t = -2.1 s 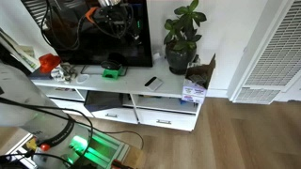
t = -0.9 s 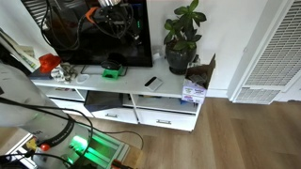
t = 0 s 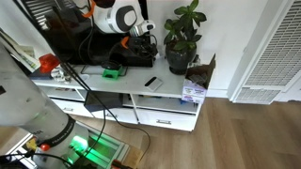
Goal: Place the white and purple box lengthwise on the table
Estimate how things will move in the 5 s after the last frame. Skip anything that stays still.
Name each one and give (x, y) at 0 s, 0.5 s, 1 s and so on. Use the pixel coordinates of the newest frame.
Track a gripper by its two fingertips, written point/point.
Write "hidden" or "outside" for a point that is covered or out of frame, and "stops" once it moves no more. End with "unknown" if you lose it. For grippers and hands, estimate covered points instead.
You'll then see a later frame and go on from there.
white and purple cardboard box: (198, 82) (198, 82) (198, 82) (198, 82) (198, 82) (197, 82) (197, 82) (196, 83) (195, 85) (193, 88) (191, 87)
gripper: (154, 60)/(143, 58) (172, 68)/(159, 67) (175, 72)/(163, 70) (177, 72)/(164, 71) (184, 75)/(171, 74) (189, 77)/(176, 76) (187, 79)/(179, 78) (186, 79)/(184, 79) (185, 80)/(184, 80) (183, 84)/(182, 84) (180, 85)/(178, 85)

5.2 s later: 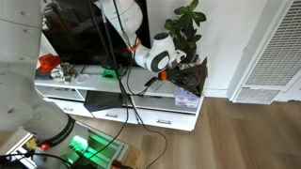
white and purple cardboard box: (190, 85) (187, 81) (186, 78) (186, 77) (185, 75) (183, 77) (183, 76) (183, 75) (181, 74) (174, 72) (169, 71)
gripper: (178, 83)/(177, 83) (173, 81)/(172, 81) (167, 82)/(166, 83) (164, 82)/(164, 83) (172, 83)/(171, 84) (170, 85)/(169, 85) (168, 87)/(168, 88) (172, 86)/(171, 87) (172, 86)/(172, 87) (168, 83)/(168, 84) (163, 81)/(163, 82)

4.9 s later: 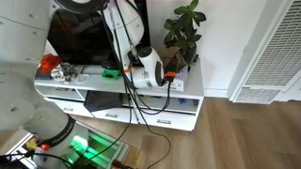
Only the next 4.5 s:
white and purple cardboard box: (171, 70) (165, 71) (159, 71) (154, 71) stops
gripper: (166, 82)/(165, 83) (156, 81)/(156, 82) (154, 81)/(153, 82) (154, 76)/(153, 81) (155, 70)/(152, 81) (153, 77)/(145, 87) (167, 72)/(154, 77) (163, 53)/(148, 53) (154, 43)/(139, 43) (154, 41)/(141, 44)

